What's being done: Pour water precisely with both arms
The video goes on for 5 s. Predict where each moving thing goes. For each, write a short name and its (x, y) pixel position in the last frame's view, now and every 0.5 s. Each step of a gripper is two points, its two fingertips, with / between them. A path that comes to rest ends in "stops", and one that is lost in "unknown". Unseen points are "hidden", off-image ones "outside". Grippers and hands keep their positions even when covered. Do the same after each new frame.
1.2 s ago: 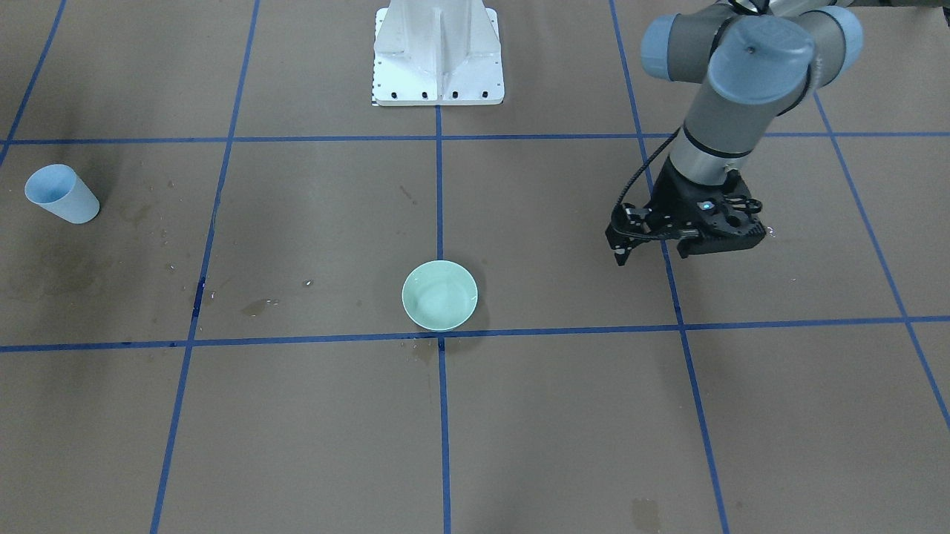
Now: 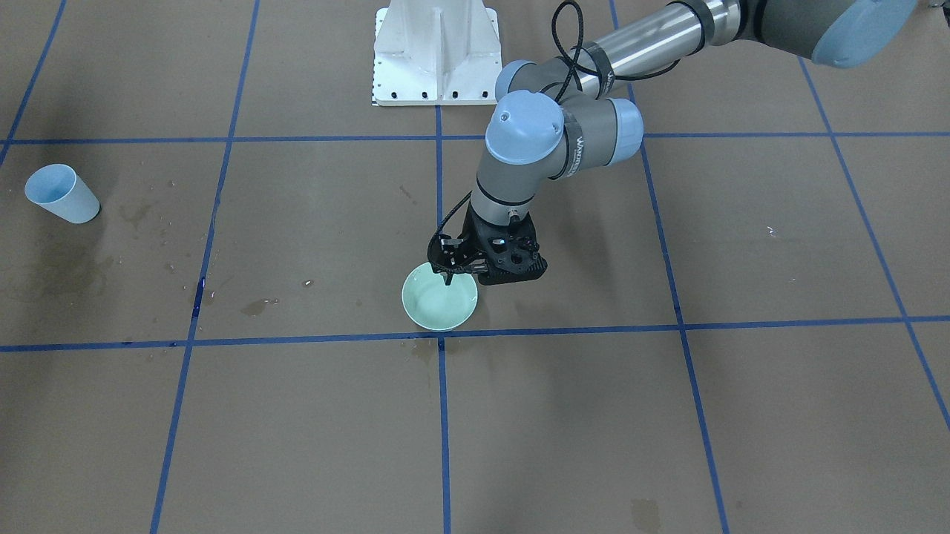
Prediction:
pale green bowl: (439, 295) (439, 294) (438, 293) (443, 298) (501, 291) (623, 262) (714, 225) (767, 197) (811, 193) (833, 193) (833, 196)
robot's left gripper: (499, 274)/(449, 279) (495, 284)/(450, 289) (482, 287)/(461, 290) (470, 290)/(468, 290) (517, 303)/(515, 303) (662, 276)/(661, 276) (746, 226)/(745, 226) (795, 195)/(794, 195) (850, 193)/(849, 193) (860, 195)/(859, 195) (863, 196)/(858, 196)

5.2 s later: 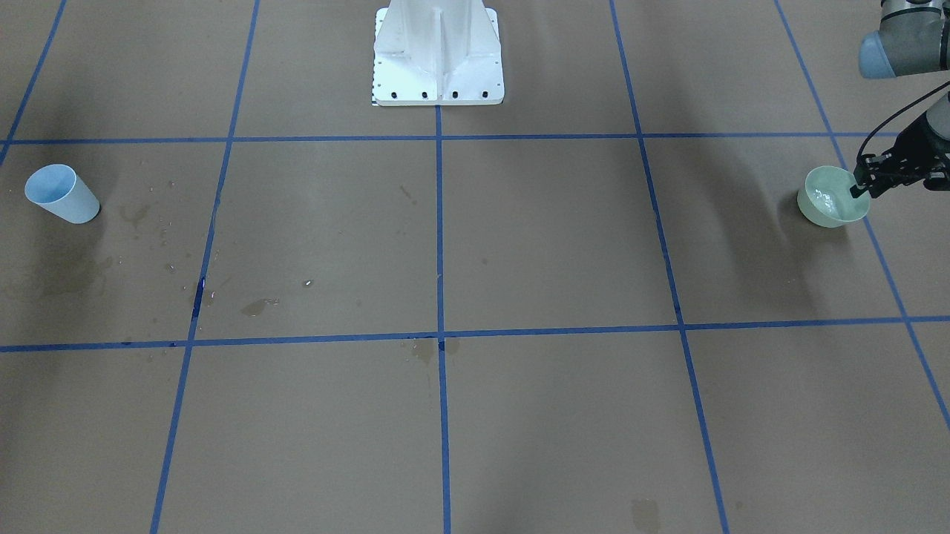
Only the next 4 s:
robot's left gripper: (869, 196)/(854, 196) (896, 204)/(851, 203) (915, 230)/(859, 227) outside outside stops

